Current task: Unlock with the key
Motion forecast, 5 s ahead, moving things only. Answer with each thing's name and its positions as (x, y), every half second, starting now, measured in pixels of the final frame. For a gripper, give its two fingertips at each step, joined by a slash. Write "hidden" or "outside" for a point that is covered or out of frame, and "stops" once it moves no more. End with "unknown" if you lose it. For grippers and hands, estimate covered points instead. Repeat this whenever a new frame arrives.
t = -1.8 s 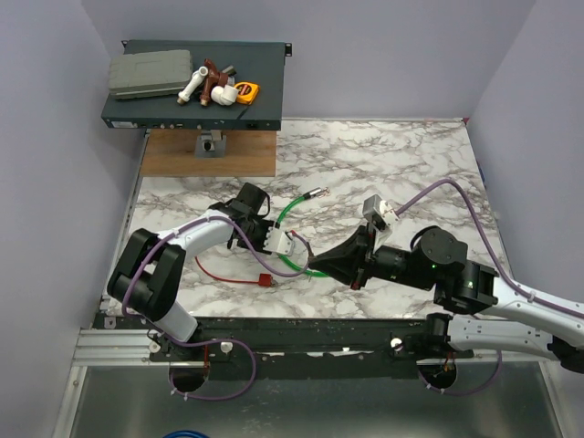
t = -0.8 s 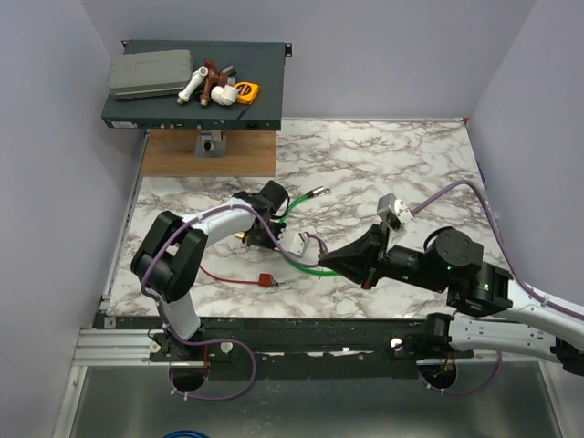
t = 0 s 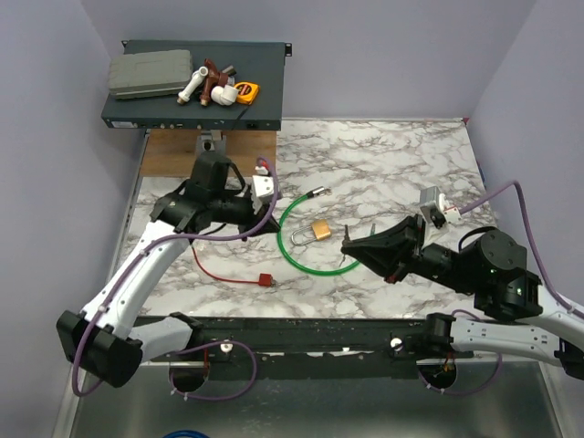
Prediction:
brass padlock: (311, 233) (313, 237) (313, 239) (311, 240) (310, 242) (310, 242) (299, 240) (260, 251) (236, 262) (241, 262) (249, 260)
small metal key on ring: (345, 243) (352, 238) (357, 234) (359, 233) (354, 234) (352, 232) (352, 224) (341, 224) (312, 252) (297, 279) (305, 283)
robot's left gripper: (280, 228)/(281, 229) (302, 202)/(316, 224) (305, 206)/(327, 224) (306, 216)/(329, 234) (306, 226)/(328, 245) (315, 229)/(327, 240) (309, 239)/(317, 253) (269, 235)/(272, 258) (247, 258)/(245, 279) (250, 266)/(249, 282) (260, 262)/(260, 278)
robot's right gripper: (342, 244)/(342, 244) (348, 240)/(348, 240) (353, 234)/(353, 234) (355, 233)/(355, 233) (350, 234)/(350, 234) (348, 233)/(348, 233) (348, 224)/(348, 224) (344, 215)/(344, 215) (293, 265)/(293, 265) (305, 283)/(305, 283) (308, 285)/(308, 285)

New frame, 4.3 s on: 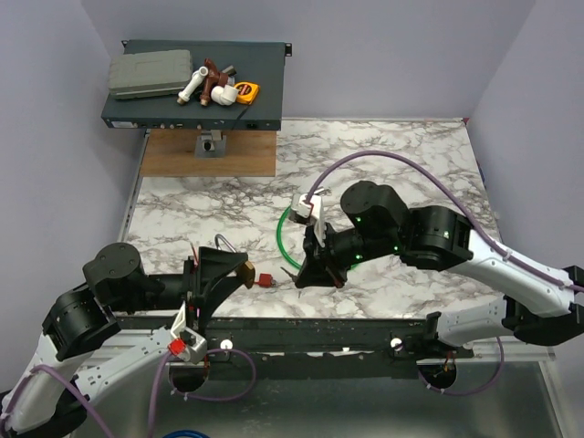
brass padlock: (237, 263) (245, 261) (252, 260) (255, 267) (258, 274) (258, 284) (256, 295) (259, 298) (260, 300) (258, 305) (258, 306)
small metal key on ring: (293, 277) (301, 281) (308, 285) hidden hidden hidden hidden hidden hidden hidden hidden
robot's left gripper: (249, 261)/(247, 279) (254, 266)/(252, 282) (260, 256)/(260, 274) (265, 258)/(262, 283) (272, 268)/(270, 286) (274, 271)/(274, 283) (275, 287)/(274, 299) (278, 294)/(279, 306) (279, 295)/(279, 307) (278, 308)/(276, 321) (277, 300)/(275, 313)
robot's right gripper: (296, 283)/(296, 283) (308, 283)/(308, 283) (314, 292)/(314, 292) (312, 262)/(312, 262) (333, 250)/(333, 250) (324, 272)/(324, 272) (324, 276)/(324, 276) (318, 290)/(318, 290) (315, 294)/(315, 294) (313, 295)/(313, 295) (312, 300)/(312, 300)

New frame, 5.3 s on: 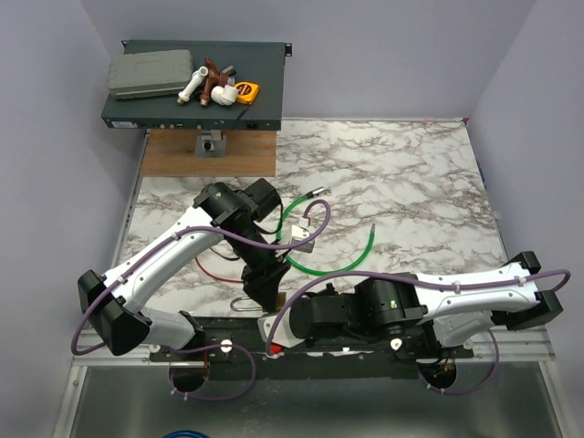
robot's right gripper: (309, 302)/(309, 302) (307, 304)/(307, 304) (304, 304)/(304, 304) (303, 302)/(303, 302) (303, 300)/(303, 300) (303, 300)/(303, 300) (302, 301)/(302, 301) (301, 301)/(301, 301) (300, 301)/(300, 301) (298, 303)/(298, 303) (296, 303)/(296, 303)

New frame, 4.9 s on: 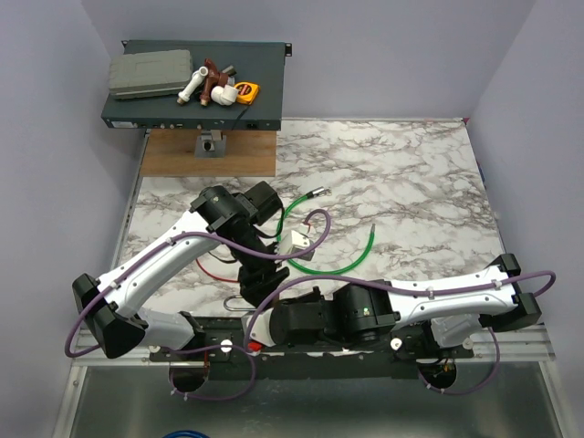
brass padlock: (252, 302) (251, 302) (250, 302) (251, 302) (252, 301) (253, 300) (254, 300) (254, 301) (260, 293) (268, 283) hidden
robot's left gripper: (270, 298)/(270, 313) (269, 299)/(268, 314) (269, 297)/(269, 312) (271, 298)/(269, 313) (271, 297)/(267, 313) (271, 295)/(268, 311) (276, 298)/(273, 312) (276, 298)/(274, 310) (282, 281)/(280, 294) (287, 272)/(282, 286) (282, 279)/(274, 295)
robot's right gripper: (296, 303)/(296, 303) (294, 304)/(294, 304) (294, 304)/(294, 304) (295, 303)/(295, 303) (294, 307)/(294, 307) (294, 305)/(294, 305) (293, 304)/(293, 304) (288, 304)/(288, 304) (282, 307)/(282, 289) (286, 314)/(285, 283) (279, 297)/(277, 271)

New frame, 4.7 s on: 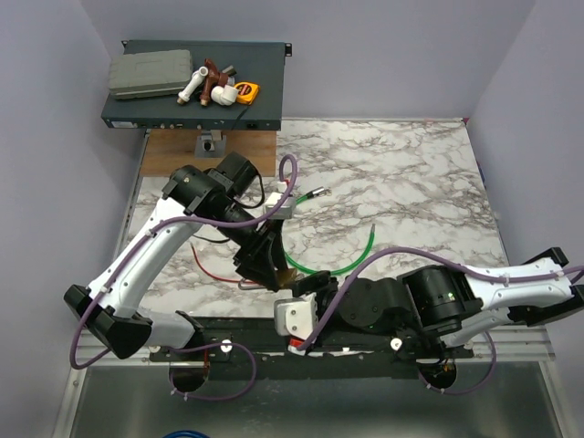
brass padlock: (270, 280) hidden hidden hidden (259, 279) (258, 275) (251, 275) (244, 273) (242, 272) (238, 280) (232, 309)
robot's left gripper: (287, 273)/(281, 288) (279, 282)/(271, 299) (278, 276)/(266, 304) (259, 258)/(255, 299) (257, 244)/(259, 286) (254, 248)/(254, 295) (261, 258)/(258, 300) (263, 272)/(262, 284) (262, 267)/(259, 298) (260, 271)/(259, 288) (260, 264)/(260, 265)
robot's right gripper: (286, 313)/(284, 283) (275, 292)/(273, 271) (268, 281)/(267, 278) (271, 274)/(271, 270) (272, 282)/(272, 278) (271, 276)/(272, 272) (263, 278)/(263, 274) (253, 276)/(254, 272) (252, 275)/(253, 271) (246, 270)/(247, 266) (245, 270)/(248, 253)

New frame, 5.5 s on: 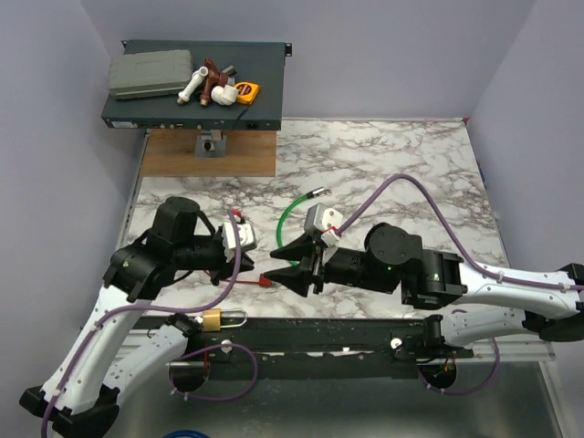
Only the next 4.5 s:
brass padlock: (223, 319) (223, 319) (223, 319) (222, 319) (222, 317) (236, 309) (265, 297) (294, 288) (297, 289) (297, 292)
small metal key on ring: (198, 319) (198, 319) (198, 319) (198, 318) (197, 315) (210, 307) (241, 292) (272, 279) (277, 278) (278, 279)
robot's left gripper: (255, 264)/(255, 266) (218, 241)/(224, 250) (191, 238)/(206, 248) (190, 239)/(205, 249) (190, 241)/(206, 251) (192, 240)/(209, 249) (197, 236)/(214, 246) (199, 238)/(215, 249) stops
robot's right gripper: (264, 272)/(269, 254) (272, 300)/(281, 277) (249, 321)/(255, 302) (229, 313)/(233, 297) (234, 309)/(234, 305) (250, 301)/(250, 301) (276, 291)/(276, 291) (309, 284)/(309, 284) (303, 279)/(310, 273) (298, 284)/(307, 274)

